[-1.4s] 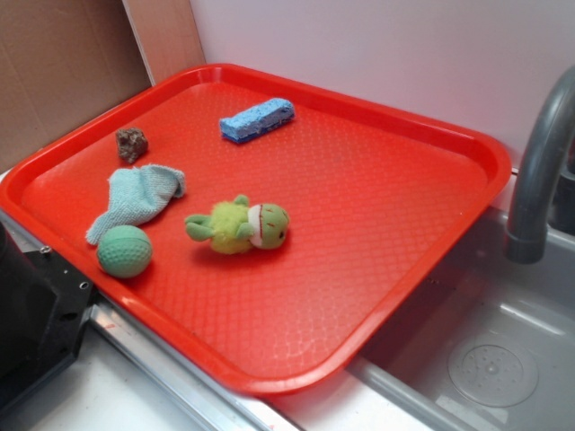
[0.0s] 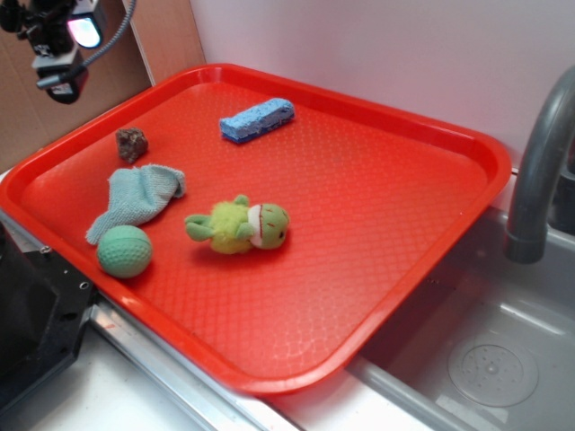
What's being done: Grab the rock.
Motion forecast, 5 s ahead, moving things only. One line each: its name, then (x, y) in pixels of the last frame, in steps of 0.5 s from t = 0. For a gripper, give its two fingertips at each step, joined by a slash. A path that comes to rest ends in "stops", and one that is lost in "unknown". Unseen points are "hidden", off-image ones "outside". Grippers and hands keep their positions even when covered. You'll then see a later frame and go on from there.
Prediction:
brown rock: (131, 145) (131, 145) (131, 145) (128, 145) (122, 146) (118, 146) (115, 146) (115, 146) (115, 146) (116, 147) (127, 84)
robot's right gripper: (112, 44)/(95, 88) (113, 43)/(95, 87) (134, 89)/(92, 131) (169, 124)/(129, 159) (171, 137)/(142, 162) (140, 71)/(128, 87) (104, 43)/(85, 69) (124, 73)/(83, 113) (127, 118)/(87, 151) (139, 138)/(110, 163) (150, 78)/(128, 109)

